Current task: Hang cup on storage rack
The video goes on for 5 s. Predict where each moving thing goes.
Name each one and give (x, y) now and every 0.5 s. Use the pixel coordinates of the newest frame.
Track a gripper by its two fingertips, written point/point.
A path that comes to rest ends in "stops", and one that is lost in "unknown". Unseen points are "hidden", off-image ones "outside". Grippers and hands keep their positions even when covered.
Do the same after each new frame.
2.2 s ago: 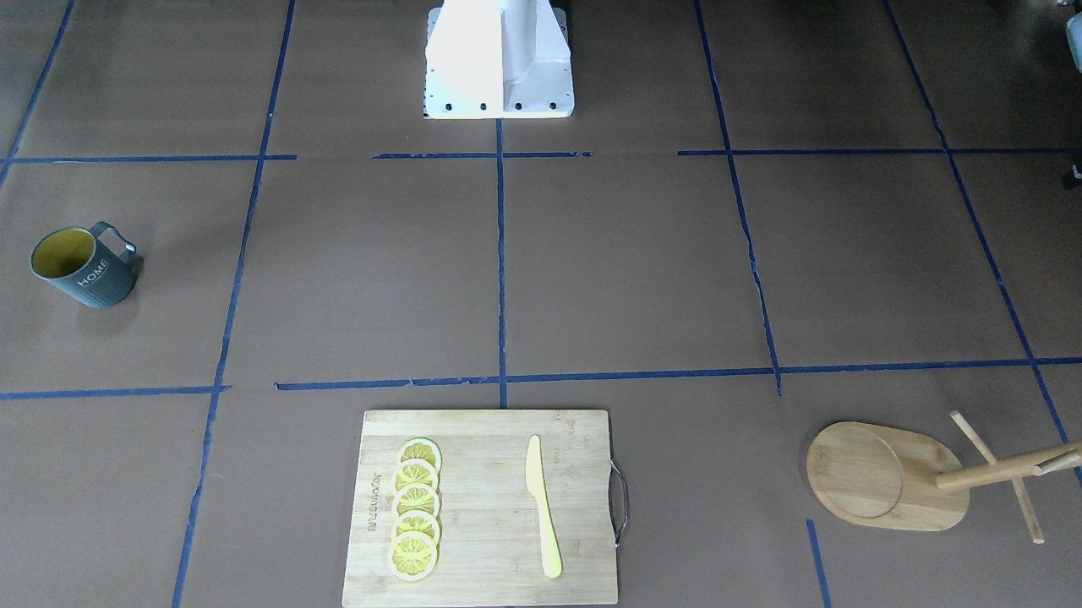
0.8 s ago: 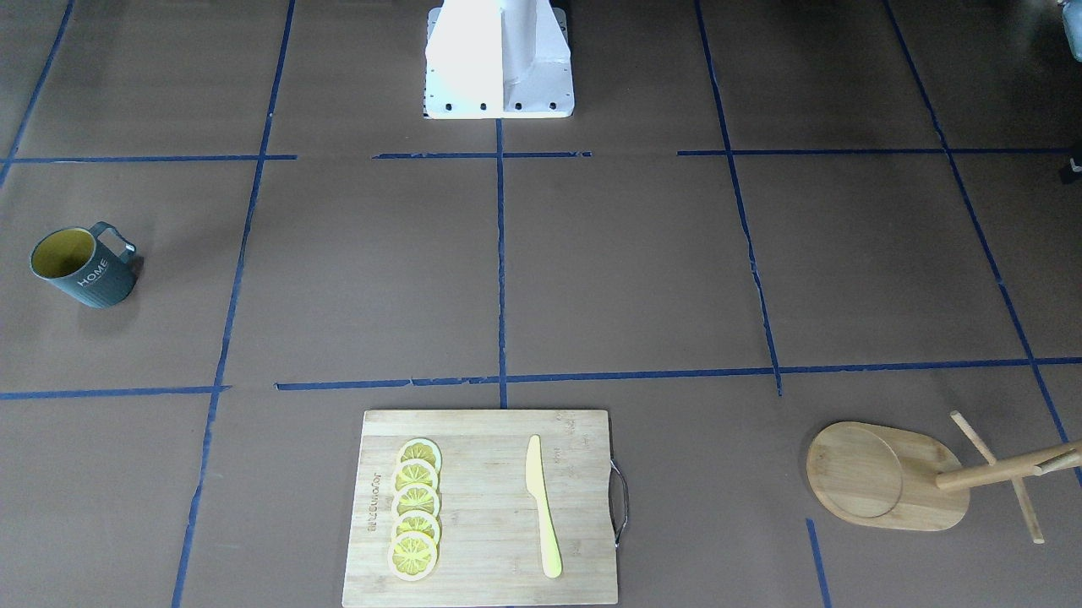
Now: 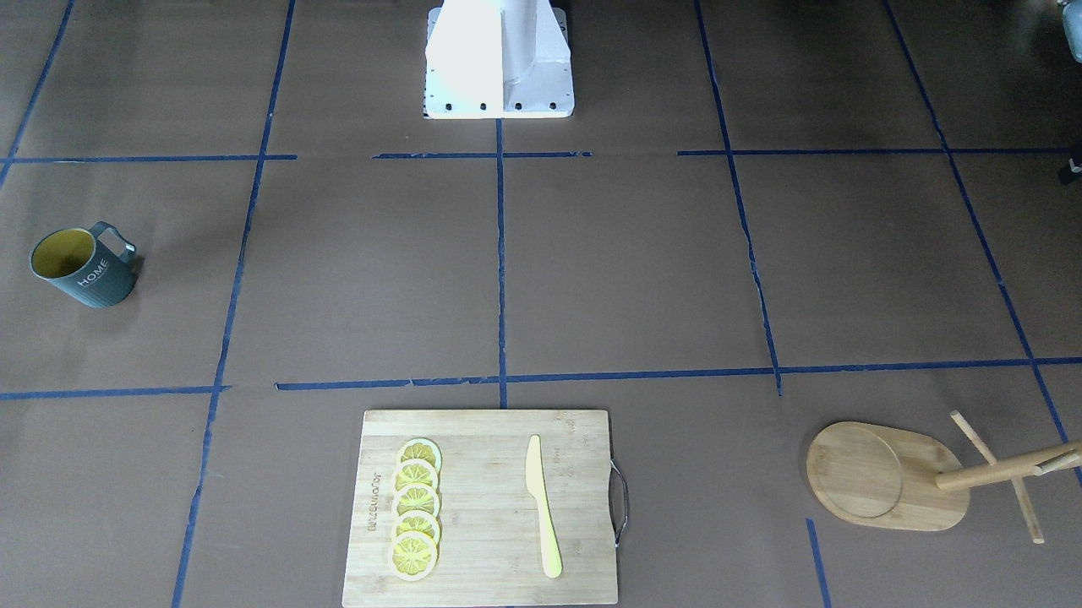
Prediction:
blue mug with yellow interior: (85, 265) (85, 265) (95, 264) (126, 261) (170, 258) (344, 249) (423, 254) (461, 265) (498, 276) stops
robot's left gripper: outside/(1059, 181) outside/(1058, 181) outside/(1058, 182) outside/(1058, 182) outside/(1058, 183) outside/(1058, 186) outside/(1058, 186) outside/(1058, 184) outside/(1058, 183) outside/(1056, 183) (1062, 208)/(1007, 188)
robot's right gripper: outside (43, 232)/outside (55, 241)/(6, 247) (63, 252)/(59, 252) (197, 244)/(194, 244) (385, 239)/(382, 238) (451, 265)/(448, 264) (462, 269)/(459, 267) (472, 259)/(470, 257) (487, 258)/(455, 242) (365, 236)/(312, 209)

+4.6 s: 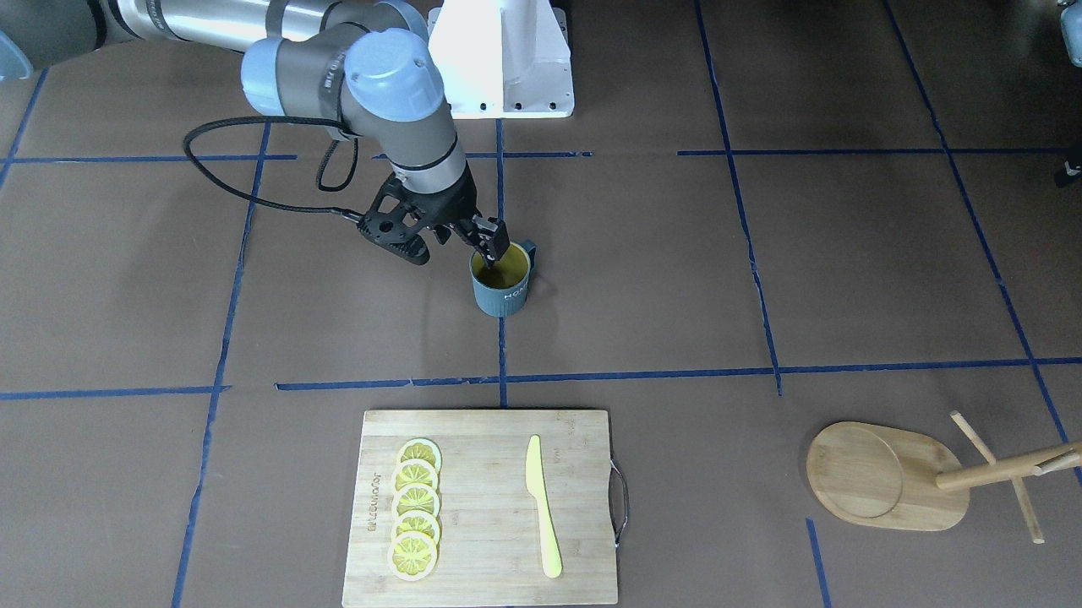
robot's left gripper: outside/(1054, 184) (1033, 216)/(979, 191) (900, 254)/(852, 210) (738, 263)/(692, 216) (627, 254)/(579, 214) (571, 237)/(525, 202) (554, 254)/(509, 221) (553, 259)/(510, 228) (553, 264)/(511, 235) (547, 269)/(508, 242) (544, 272)/(510, 249)
robot's right gripper: (483, 256)/(442, 235) (313, 234)/(260, 208) (118, 238)/(62, 219) (3, 222)/outside outside stops

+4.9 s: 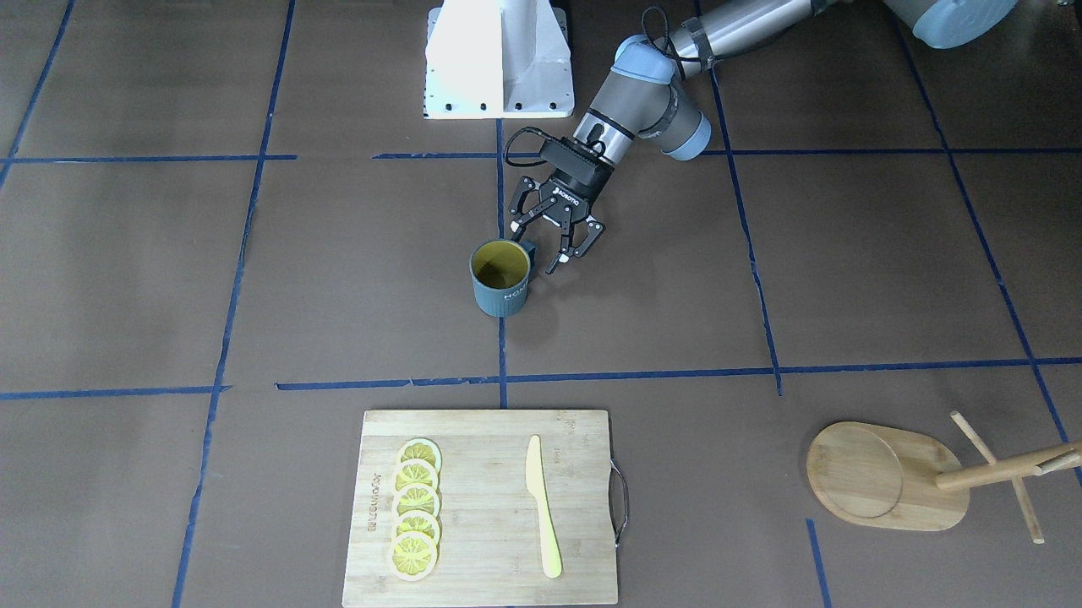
blue mug with yellow interior: (502, 277) (502, 277) (501, 277) (500, 279) (525, 298) (629, 332) (733, 365) (819, 408) (901, 453) (949, 475) (979, 481)
robot's left gripper: (545, 271)/(509, 247) (539, 271)/(514, 255) (535, 271)/(517, 258) (524, 267)/(513, 259) (545, 288)/(533, 280) (600, 307)/(591, 300) (702, 331)/(705, 328) (796, 361)/(807, 363) (881, 420)/(897, 426) (926, 437)/(946, 444) (942, 434)/(963, 441)

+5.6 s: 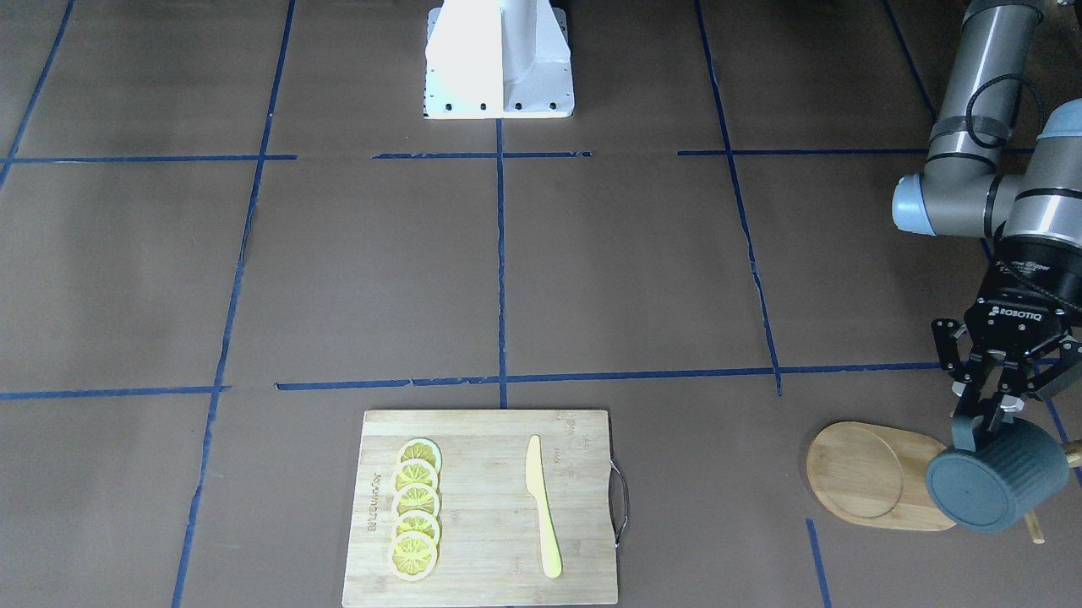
blue mug with yellow interior: (996, 473) (1010, 466) (1017, 464) (1017, 466) stops
robot's left gripper: (958, 426)/(980, 433) (976, 422)/(997, 429) (981, 414)/(1003, 420) (980, 411)/(1001, 418) (961, 400)/(1013, 417) (956, 346)/(1029, 363) (1005, 332)/(1012, 324) (1059, 340)/(1009, 332) outside/(1060, 332) outside outside

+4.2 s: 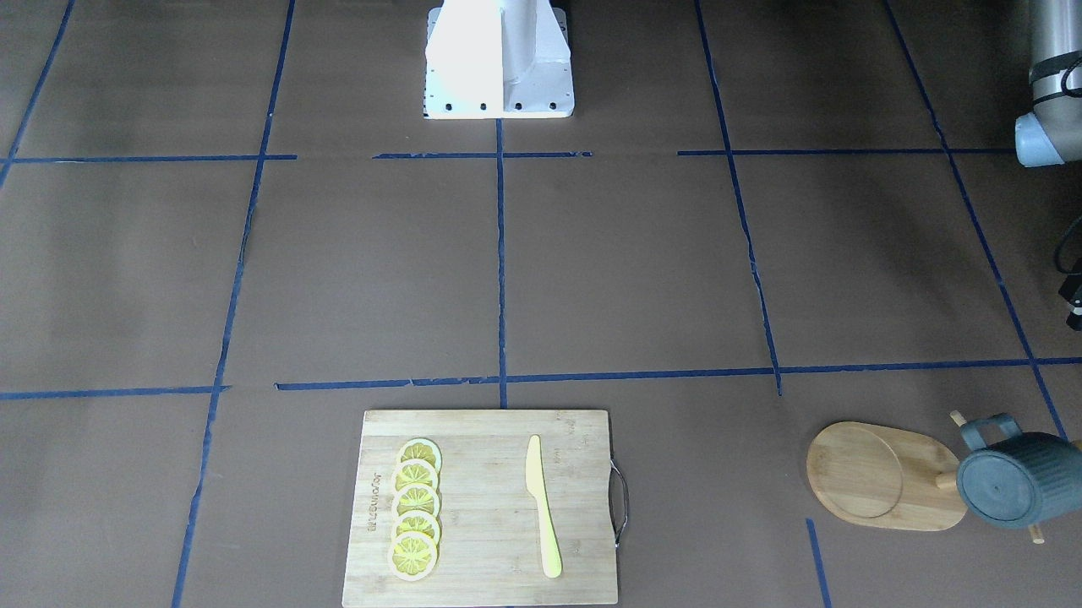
robot's left gripper: outside outside outside outside/(1080, 172) outside/(1072, 176) outside/(1075, 189) outside outside outside stops

